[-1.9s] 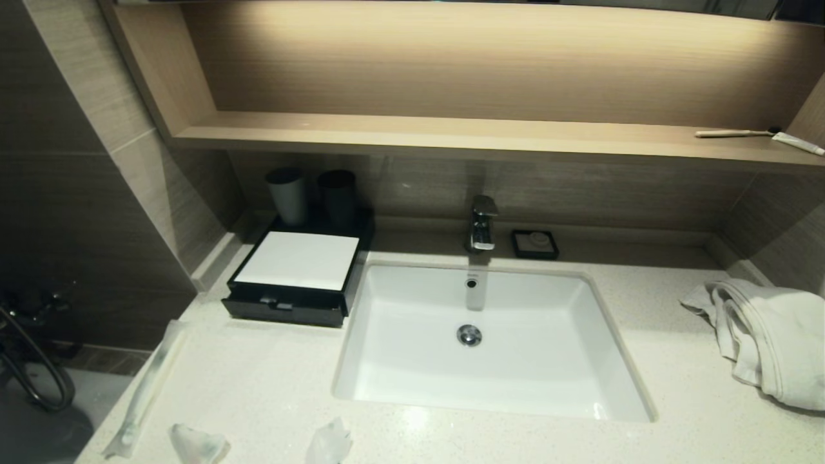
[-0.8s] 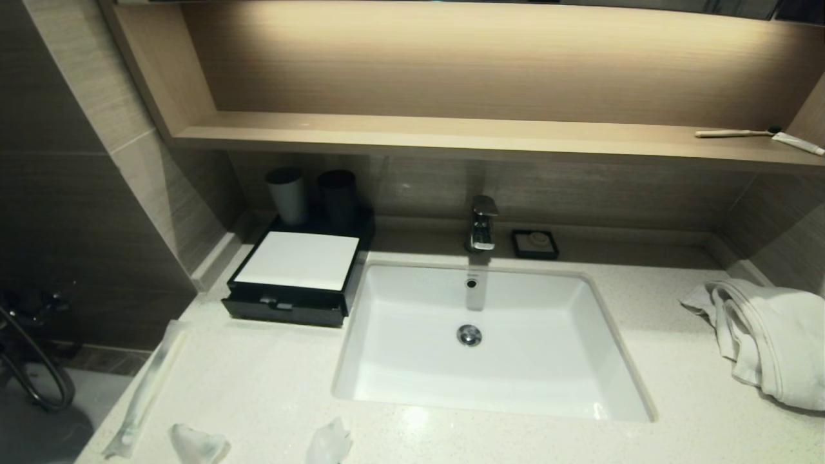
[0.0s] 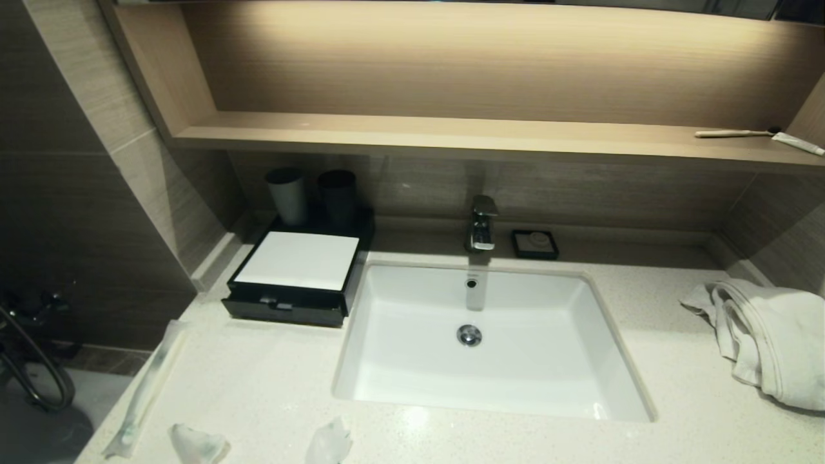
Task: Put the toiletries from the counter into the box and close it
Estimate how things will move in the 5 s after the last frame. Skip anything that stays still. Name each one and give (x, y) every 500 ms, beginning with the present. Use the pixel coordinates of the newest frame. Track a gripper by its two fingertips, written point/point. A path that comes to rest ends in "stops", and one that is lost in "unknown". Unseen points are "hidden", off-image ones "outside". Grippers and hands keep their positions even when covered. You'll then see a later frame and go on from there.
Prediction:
robot's left gripper: outside outside outside (78, 279)/(80, 279) (147, 270)/(149, 270) (206, 291)/(208, 291) (228, 307)/(229, 307) (243, 318)/(245, 318) (255, 323)/(257, 323) (262, 322)/(263, 322) (266, 320)/(267, 320)

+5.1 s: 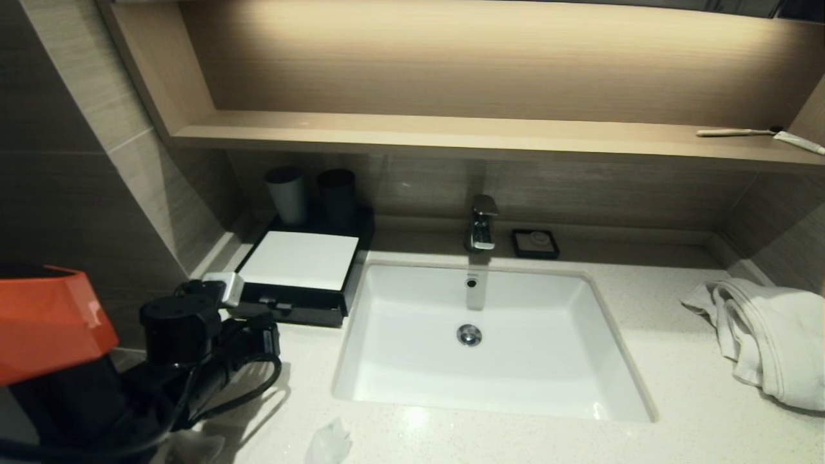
robot's left gripper: (267, 319)/(268, 319) (270, 316)/(271, 316) (272, 315)/(273, 315) (274, 311)/(275, 311) (276, 310)/(277, 310) (279, 308)/(280, 308) (282, 305)/(283, 305) stops

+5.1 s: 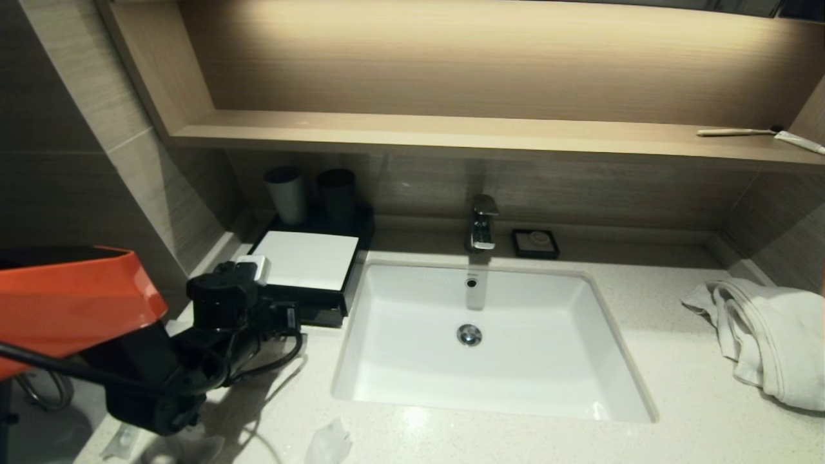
black box drawer: (295, 281) (293, 285) (291, 290) (289, 293) (288, 296) (286, 300) (284, 305) (280, 312) (278, 318) (275, 322) (272, 327)
robot's left gripper: (286, 301)/(287, 301) (284, 307)/(286, 307) (281, 316)/(282, 316) (279, 320)/(280, 320) (276, 324)/(278, 324) (273, 328)/(275, 328) (271, 331)/(272, 331) (266, 339)/(267, 339) (261, 346)/(262, 346) (257, 352)/(258, 352) (251, 359)/(253, 359)

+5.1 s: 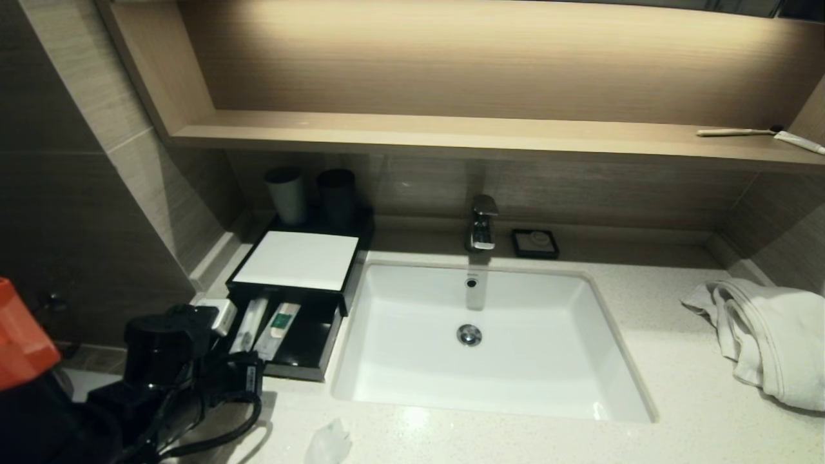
robot's left gripper: (251, 360)/(253, 360) (248, 371)/(249, 371) (246, 370)/(247, 370) (232, 341)/(234, 341) (203, 302)/(205, 302) (236, 350)/(238, 351) (269, 384)/(270, 385) (266, 412)/(268, 413) (266, 421)/(268, 422) (269, 433)/(270, 434) (267, 446)/(269, 448)

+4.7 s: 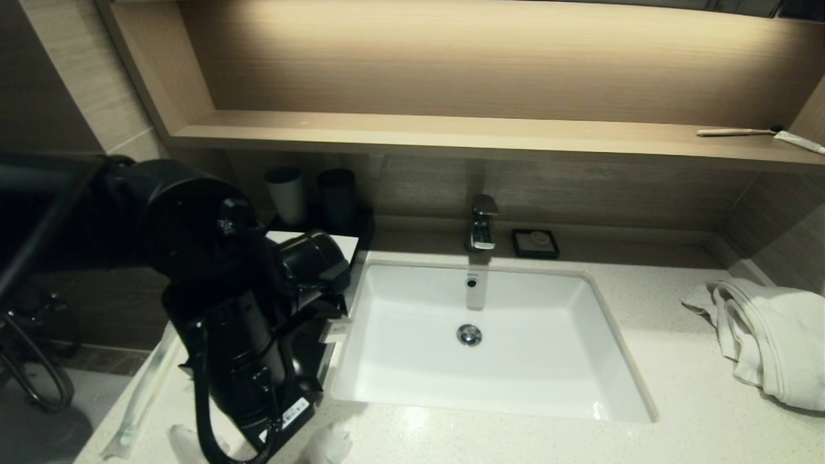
small white plastic packet: (329, 443) (329, 443) (329, 443) hidden hidden hidden hidden hidden hidden hidden (312, 437)
robot's left gripper: (272, 438)/(273, 440) (275, 447)/(276, 448) (293, 452)/(295, 454) (314, 454)/(316, 457) (311, 435)/outside (307, 433)/outside (305, 435)/outside (304, 438)/outside (322, 463)/outside outside (320, 442)/(321, 443)

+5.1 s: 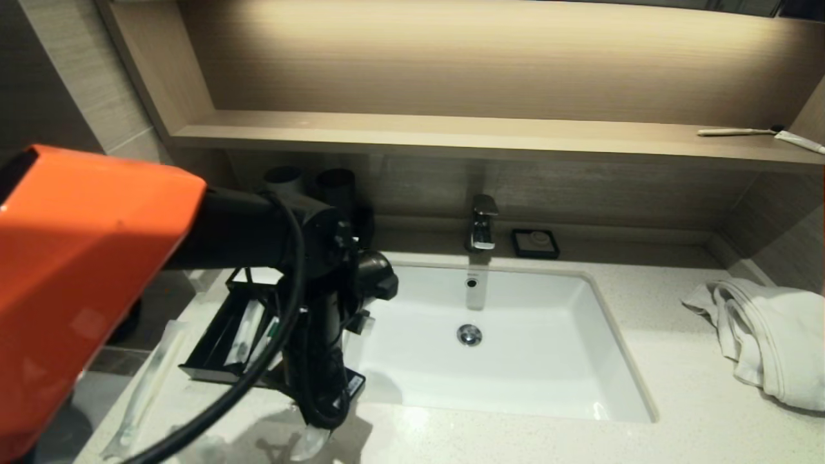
small white plastic packet: (312, 437) (300, 375) (298, 360) (300, 356) (306, 349) (311, 342) (310, 336) (311, 332) (320, 328) (320, 323) (322, 320)
robot's left gripper: (313, 426)/(315, 427) (290, 362)/(292, 362) (296, 349)/(298, 349) (295, 350)/(297, 350) (305, 344)/(306, 344) (308, 339)/(309, 339) (306, 333)/(307, 333) (306, 330)/(310, 330) (289, 328)/(327, 327) (270, 315)/(324, 315) (256, 296)/(318, 294)

